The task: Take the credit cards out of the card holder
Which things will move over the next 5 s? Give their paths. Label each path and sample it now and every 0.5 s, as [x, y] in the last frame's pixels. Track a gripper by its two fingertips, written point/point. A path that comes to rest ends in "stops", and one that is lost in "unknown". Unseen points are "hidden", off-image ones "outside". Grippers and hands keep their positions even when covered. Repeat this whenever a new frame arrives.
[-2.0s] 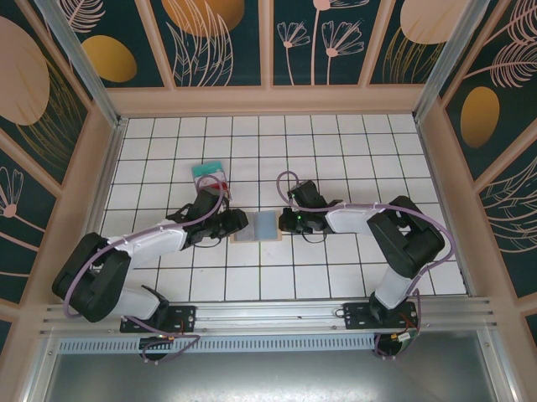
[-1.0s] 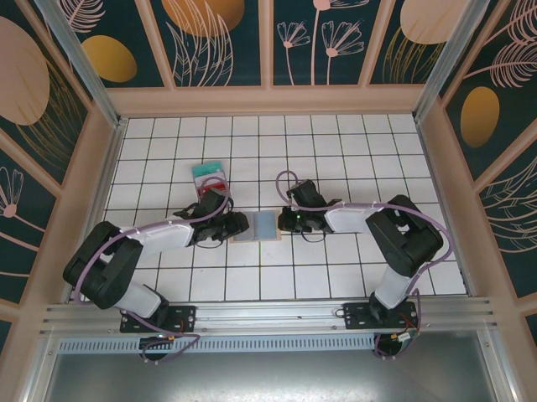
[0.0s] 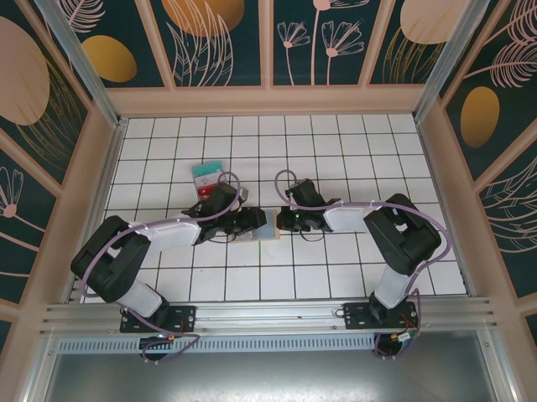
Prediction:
pale pink credit card: [243, 226] [243, 226] [243, 226] [243, 226] [243, 226] [244, 226] [248, 226] [259, 224] [266, 210] [261, 204] [259, 203]
robot's left gripper: [257, 224]/[266, 220] [262, 217]/[270, 214] [233, 219]/[237, 218] [234, 227]/[237, 226] [234, 230]/[237, 229] [234, 231]/[237, 229] [235, 230]/[235, 230] [234, 230]/[235, 230] [239, 219]/[246, 215] [251, 203]/[257, 197] [249, 202]/[255, 196]
robot's right gripper: [279, 224]/[279, 224] [279, 223]/[279, 223] [264, 212]/[265, 212] [254, 221]/[256, 222] [252, 225]/[254, 225] [252, 226]/[253, 226] [255, 226]/[255, 226] [268, 225]/[268, 225] [276, 210]/[276, 210] [269, 204]/[269, 204] [267, 203]/[267, 203]

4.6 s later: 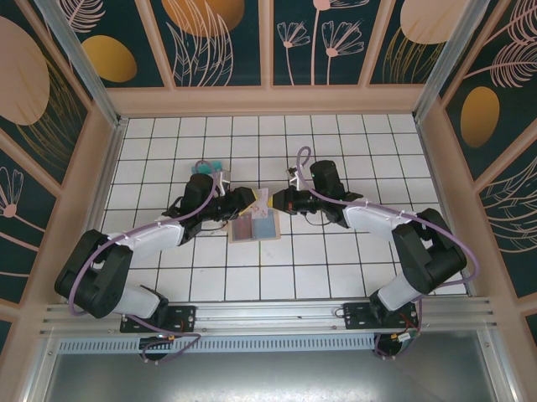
robot's left gripper: [251, 203]/[257, 197] [248, 202]/[254, 196] [250, 202]/[254, 198] [251, 198]/[252, 197] [248, 192]/[249, 192] [225, 177]/[225, 177] [212, 172]/[213, 172] [214, 178]/[214, 178] [214, 184]/[215, 185] [215, 182]/[215, 182] [208, 174]/[211, 180]
robot's right gripper: [268, 203]/[268, 203] [267, 203]/[267, 203] [267, 204]/[267, 204] [269, 205]/[269, 206] [267, 201]/[279, 206] [273, 193]/[288, 198] [277, 192]/[292, 198] [281, 189]/[296, 195] [282, 188]/[297, 195] [283, 190]/[297, 197] [283, 193]/[298, 199]

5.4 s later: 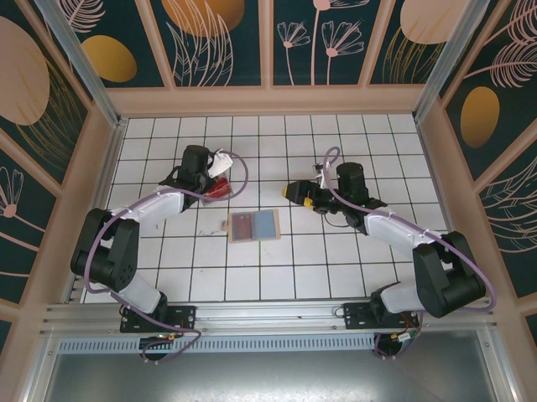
robot's left gripper: [201, 161]/[208, 170] [192, 135]/[210, 142] [198, 180]/[213, 177] [224, 223]/[236, 218] [232, 228]/[244, 223] [233, 231]/[245, 226] [237, 230]/[248, 226] [241, 230]/[252, 226] [232, 229]/[244, 224] [236, 231]/[248, 226] [242, 229]/[255, 224]
robot's right gripper: [283, 192]/[298, 199] [283, 197]/[297, 201] [283, 213]/[283, 213] [278, 226]/[278, 226] stops

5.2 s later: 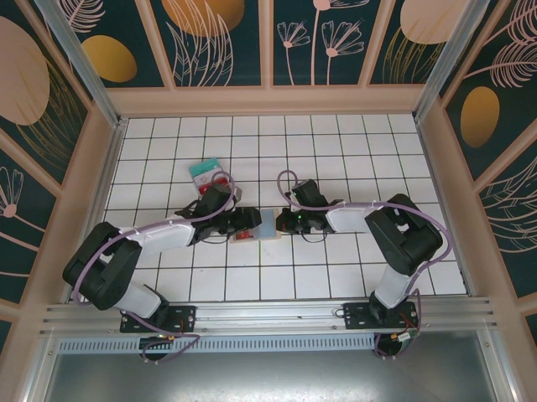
robot's left gripper: [248, 224]/[260, 220] [265, 215]/[277, 212] [234, 221]/[238, 220] [234, 230]/[238, 229] [233, 235]/[237, 233] stops
robot's right gripper: [277, 227]/[277, 227] [280, 219]/[280, 219] [263, 210]/[263, 210] [252, 220]/[254, 221] [252, 224]/[255, 225] [251, 225]/[253, 225] [252, 225]/[252, 225] [257, 224]/[257, 224] stops

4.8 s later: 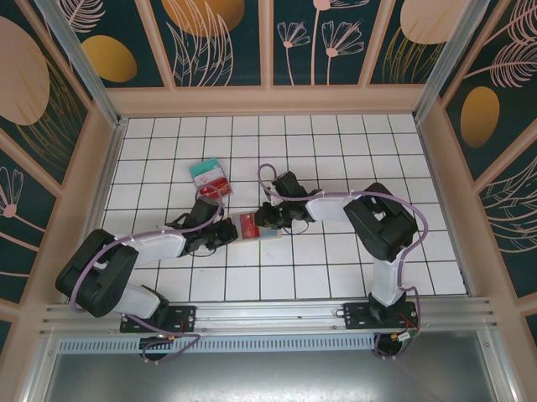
red credit card: [250, 225] [251, 225] [265, 215] [268, 201] [265, 196] [255, 193] [244, 188] [233, 184] hidden hidden hidden
robot's left gripper: [236, 234]/[236, 234] [236, 234]/[237, 234] [234, 232]/[241, 229] [246, 202]/[250, 199] [251, 191]/[254, 187] [254, 190]/[255, 187] [253, 188]/[253, 188] [231, 179]/[231, 179] [217, 185]/[218, 185] stops
robot's right gripper: [256, 223]/[259, 224] [259, 224]/[260, 224] [273, 214]/[273, 214] [277, 201]/[277, 201] [274, 195]/[274, 195] [271, 191]/[271, 191] [269, 191]/[275, 196] [277, 189]/[289, 194] [291, 191]/[303, 197] stops

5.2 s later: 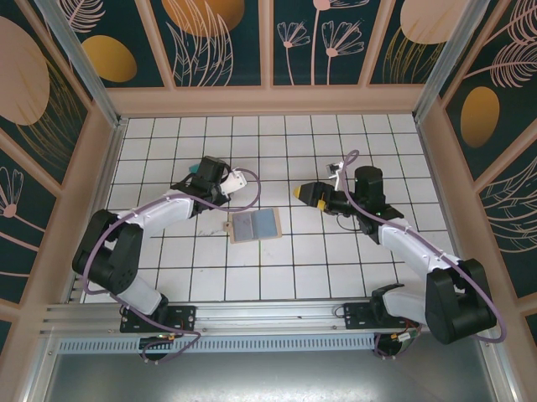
robot's left gripper: [219, 185]/[219, 186] [214, 178]/[217, 184] [205, 164]/[216, 176] [200, 152]/[217, 154] [213, 207]/[226, 200] [229, 219]/[241, 212] [233, 227]/[246, 220] [234, 230]/[247, 224] [241, 229]/[254, 223] [236, 226]/[249, 220] [232, 228]/[246, 222]
robot's right gripper: [295, 192]/[307, 198] [295, 193]/[307, 199] [296, 194]/[308, 201] [281, 201]/[294, 204] [283, 221]/[283, 221] [280, 222]/[280, 222] stops

